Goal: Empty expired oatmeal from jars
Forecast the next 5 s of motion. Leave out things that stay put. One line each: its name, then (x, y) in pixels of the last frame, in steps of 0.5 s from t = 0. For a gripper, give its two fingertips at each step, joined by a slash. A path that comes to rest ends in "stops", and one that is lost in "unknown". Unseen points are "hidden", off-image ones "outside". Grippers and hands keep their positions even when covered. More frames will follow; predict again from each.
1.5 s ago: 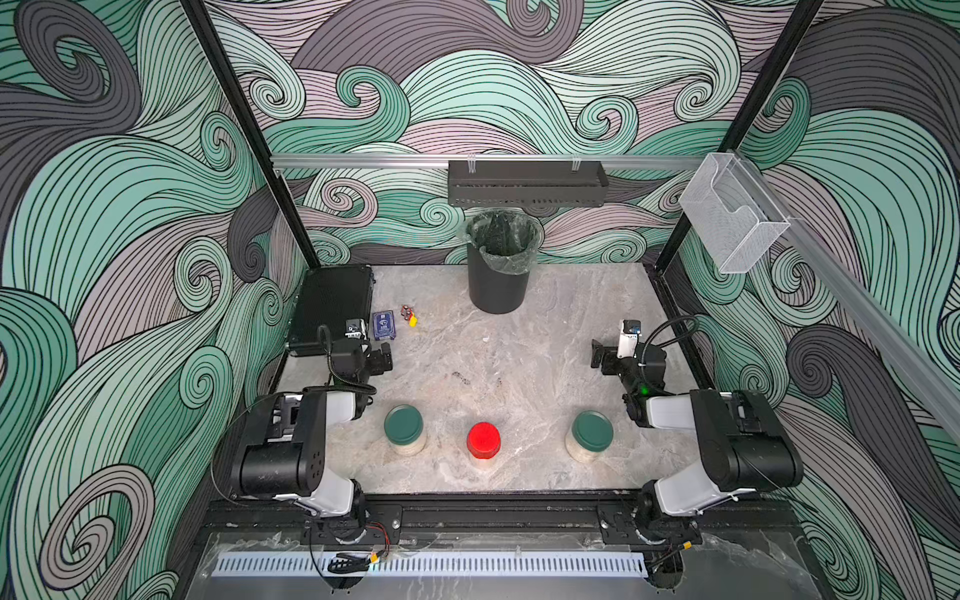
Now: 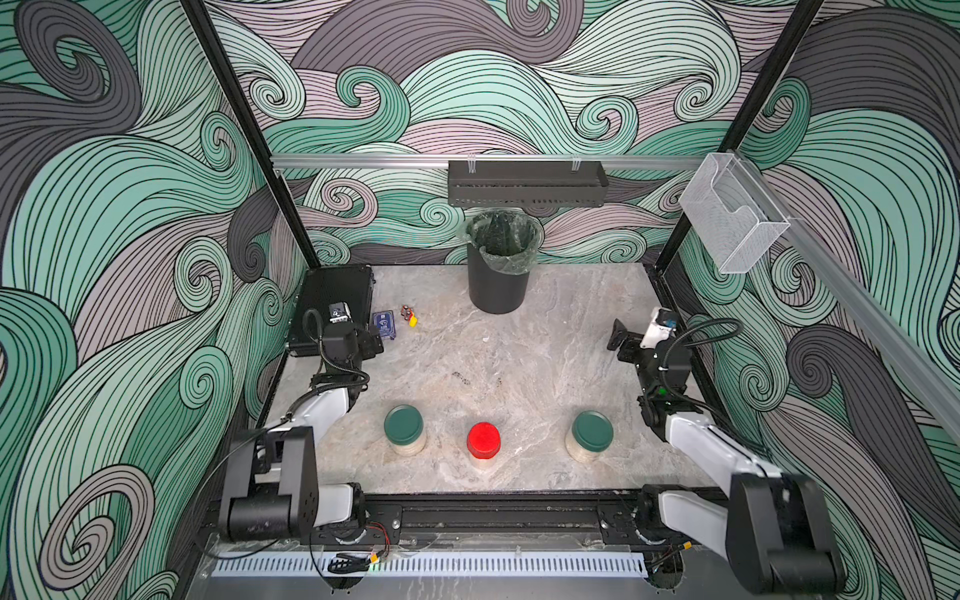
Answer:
robot's left gripper: (335, 338)/(373, 329) (367, 289)/(391, 274) (408, 260)/(429, 245) (432, 250)/(451, 237) (451, 244)/(468, 233) (457, 254)/(471, 242) (471, 251)/(486, 240) (479, 269)/(496, 259) (461, 249)/(480, 240) (440, 242)/(457, 231) (454, 252)/(470, 239)
robot's right gripper: (615, 321)/(653, 329) (588, 280)/(612, 293) (557, 245)/(572, 262) (546, 227)/(561, 243) (536, 235)/(551, 253) (522, 236)/(537, 248) (523, 240)/(539, 251) (521, 252)/(537, 261) (545, 250)/(562, 263) (551, 249)/(560, 264) (542, 237)/(551, 252)

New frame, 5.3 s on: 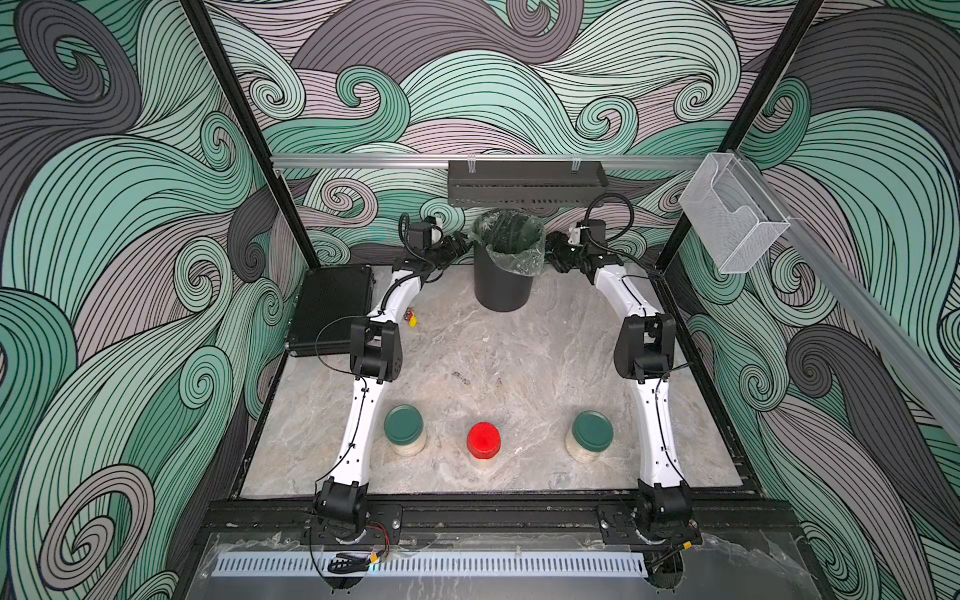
black trash bin with liner: (507, 258) (502, 280) (501, 303) (502, 317) stops
red jar lid: (483, 439) (483, 439) (483, 439) (483, 439) (483, 439) (483, 439) (483, 439) (483, 439) (483, 439) (484, 439) (502, 424)
clear jar of oatmeal: (483, 447) (483, 447) (483, 447) (483, 447) (483, 447) (483, 447) (483, 447) (483, 447) (483, 447) (484, 446) (497, 433)
robot's left gripper: (462, 252)/(477, 240) (465, 266)/(480, 254) (469, 278)/(484, 266) (463, 293)/(480, 282) (446, 295)/(465, 283) (417, 306)/(441, 293) (427, 363)/(454, 356) (415, 381)/(445, 374) stops
robot's right gripper: (536, 239)/(545, 254) (530, 252)/(541, 266) (525, 265)/(538, 278) (530, 281)/(543, 295) (558, 269)/(571, 285) (575, 296)/(594, 308) (550, 403)/(575, 389) (496, 454)/(519, 417) (477, 464)/(498, 423) (472, 454)/(490, 423) (487, 438)/(504, 416)

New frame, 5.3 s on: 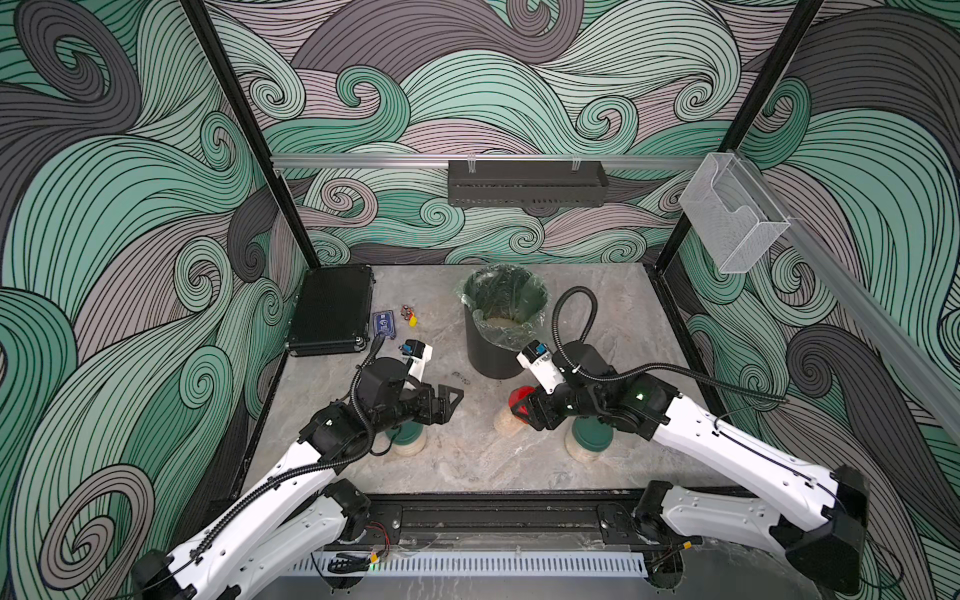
red jar lid: (525, 402) (526, 399) (525, 394) (516, 391) (511, 390) (509, 386) stops
clear jar of oatmeal: (514, 414) (513, 412) (509, 408) (499, 405) (494, 403) stops
robot's left gripper: (431, 387)/(461, 393) (454, 403)/(486, 426) (469, 397)/(497, 433) (477, 393)/(502, 426) (476, 389)/(502, 423) (481, 395)/(498, 420) stops
robot's right gripper: (512, 411)/(531, 396) (516, 404)/(533, 391) (514, 399)/(530, 386) (506, 394)/(521, 383) (501, 394)/(515, 384) (498, 393)/(513, 383) (505, 405)/(529, 391) (496, 393)/(517, 382) (499, 394)/(511, 380) (511, 408)/(515, 370) (519, 378)/(546, 361)

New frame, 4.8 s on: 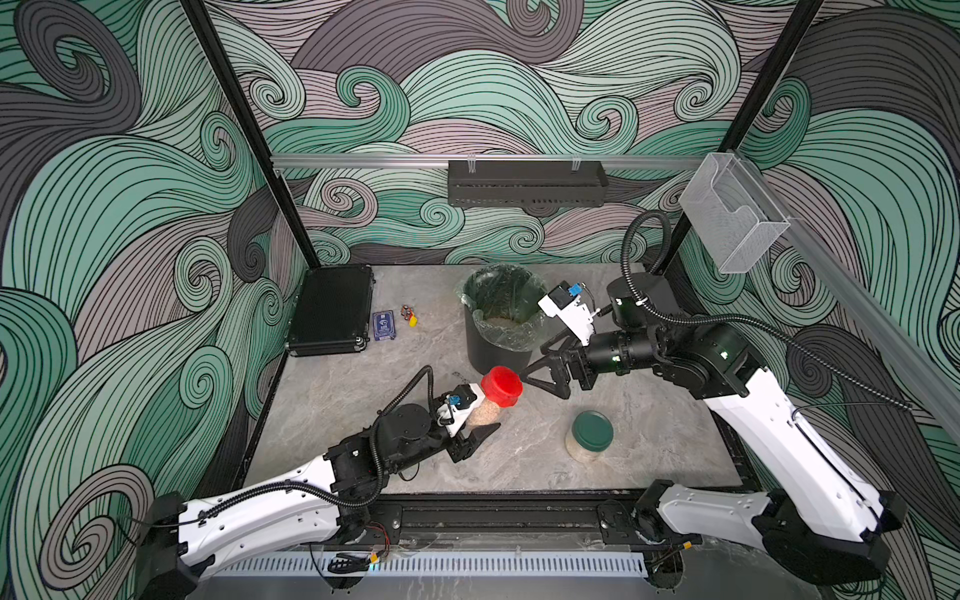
robot's right gripper: (519, 376)/(540, 352) (499, 389)/(527, 373) (493, 389)/(512, 378) (498, 403)/(504, 376) (506, 394)/(520, 359) (508, 394)/(532, 371) (494, 400)/(514, 381) (498, 405)/(504, 379) (506, 410)/(496, 370) (505, 381)/(518, 348) (495, 398)/(513, 368)

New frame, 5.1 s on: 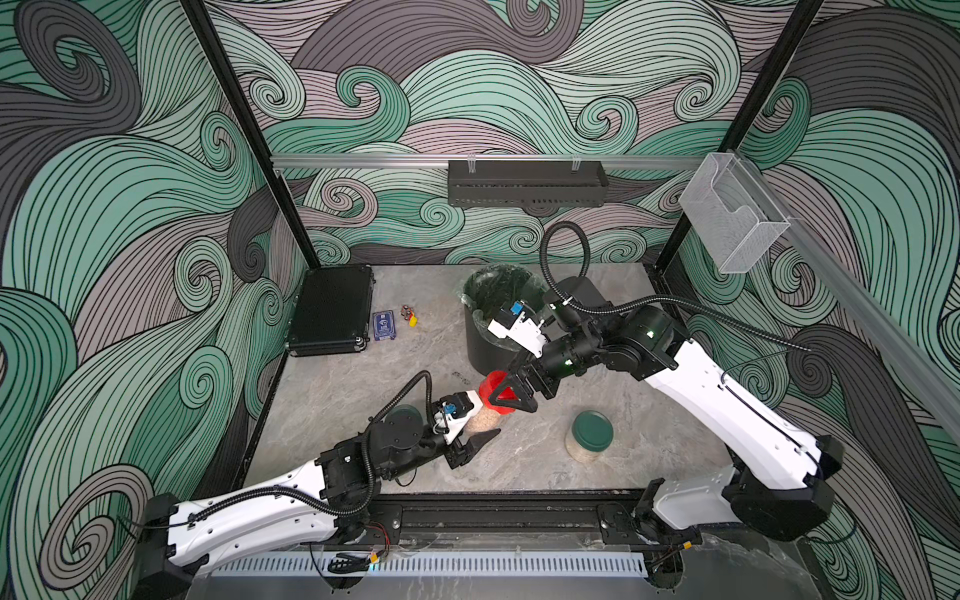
red jar lid: (499, 391) (499, 390) (518, 367) (526, 417) (507, 427) (504, 441) stops
clear jar of oatmeal: (486, 411) (485, 411) (480, 402) (461, 391) (459, 391) (459, 390) (459, 389) (474, 381) (483, 384) (483, 382) (489, 375)
robot's left gripper: (481, 400)/(498, 428) (480, 400)/(497, 428) (475, 397)/(493, 425) (455, 389)/(476, 414) (452, 389)/(473, 413) (452, 389)/(473, 413) (451, 387)/(473, 411) (464, 380)/(487, 404) (475, 383)/(495, 410) (476, 383)/(496, 410) (470, 370)/(502, 411)
robot's right gripper: (491, 400)/(509, 370) (493, 398)/(503, 377) (510, 376)/(523, 352) (519, 423)/(536, 403) (497, 434)/(515, 416) (493, 442)/(514, 421) (497, 430)/(523, 405) (505, 422)/(524, 390) (482, 400)/(497, 370) (470, 389)/(481, 367) (476, 371)/(489, 358)

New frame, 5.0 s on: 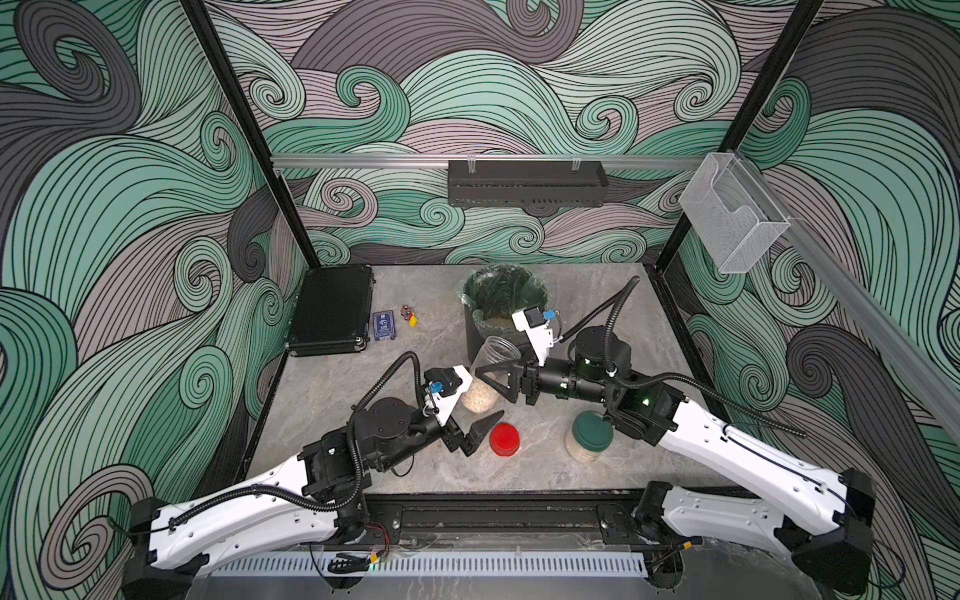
clear jar of oatmeal: (489, 375) (517, 336) (518, 323) (512, 323) (507, 324) (506, 320) (506, 315) (503, 308) (500, 301) (497, 294) (490, 300)
robot's left gripper: (470, 370)/(502, 411) (486, 353)/(521, 393) (482, 321)/(522, 356) (491, 316)/(529, 352) (492, 317)/(520, 343) (492, 316)/(518, 340) (488, 311)/(514, 333) (475, 304)/(502, 321) stops
robot's right gripper: (476, 371)/(489, 358) (512, 323)/(523, 321) (516, 310)/(523, 311) (504, 310)/(512, 313) (499, 310)/(507, 314) (498, 309)/(506, 314) (508, 317)/(518, 322) (518, 327)/(530, 332) (530, 321)/(548, 324) stops

